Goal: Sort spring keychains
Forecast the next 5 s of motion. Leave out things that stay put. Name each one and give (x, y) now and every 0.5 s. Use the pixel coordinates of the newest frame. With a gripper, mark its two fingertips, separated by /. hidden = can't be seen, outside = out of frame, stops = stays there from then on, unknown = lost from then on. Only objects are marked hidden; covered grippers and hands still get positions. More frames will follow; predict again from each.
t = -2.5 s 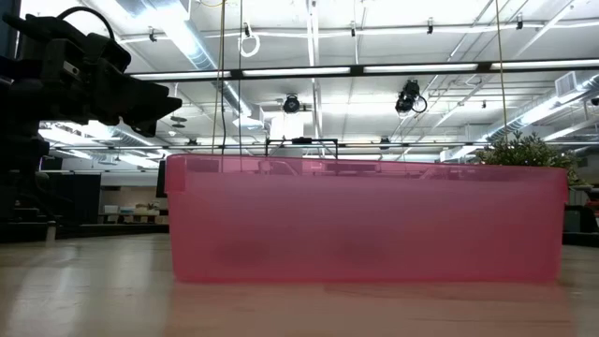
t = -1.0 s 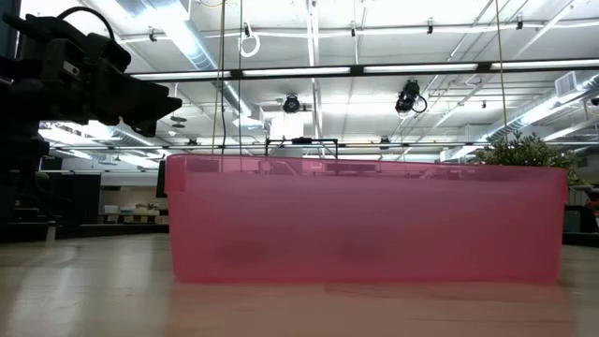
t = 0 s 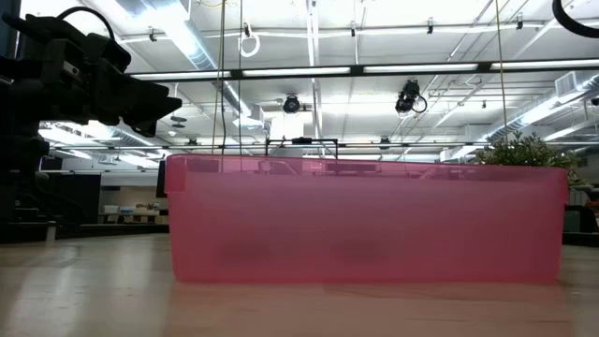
yellow spring keychain with metal ring: hidden hidden hidden hidden hidden hidden hidden hidden (543, 8) (422, 7) (398, 16)

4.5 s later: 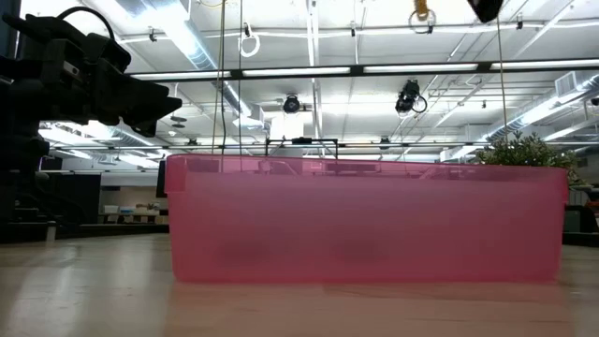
yellow spring keychain with metal ring: (422, 7) (398, 16) (375, 25) (351, 37) (340, 46) (331, 48) (329, 53) (339, 67) (339, 81) (340, 93) (337, 93)
right gripper: outside outside outside (350, 26)/(352, 35) (338, 36)/(341, 45) (328, 38)/(332, 46) (324, 43)/(328, 51) (333, 58)/(337, 65) (332, 72)/(337, 79) (334, 83)/(339, 90) (332, 83)/(337, 89)

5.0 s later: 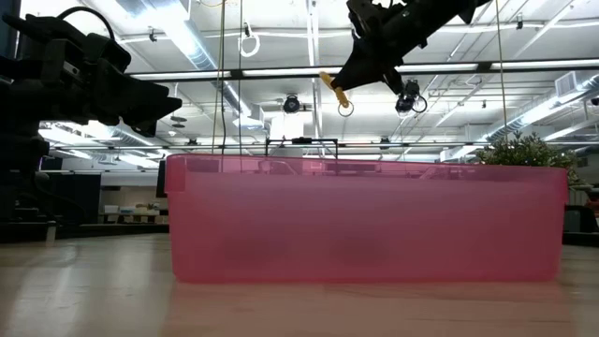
right gripper: (332, 83)/(337, 89) (332, 83)/(337, 89) (332, 83)/(337, 89) (332, 83)/(337, 89) (328, 78)/(338, 92) (324, 72)/(340, 95) (324, 72)/(339, 95) (326, 73)/(340, 97) (342, 73)/(355, 100) (371, 36)/(379, 71) (410, 9)/(413, 44)

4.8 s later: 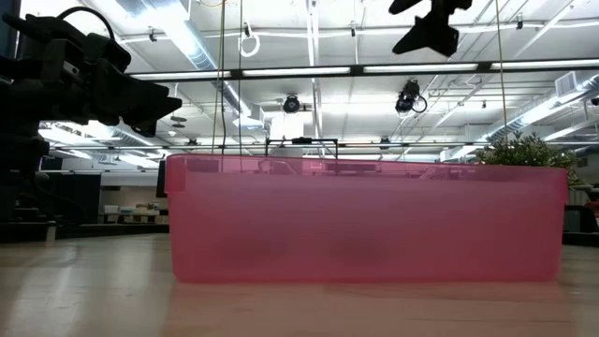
right gripper: (390, 11)/(394, 51) (440, 5)/(441, 34) (491, 0)/(488, 21) (540, 0)/(530, 21) (563, 0)/(550, 21) (585, 0)/(570, 20) outside outside outside outside outside

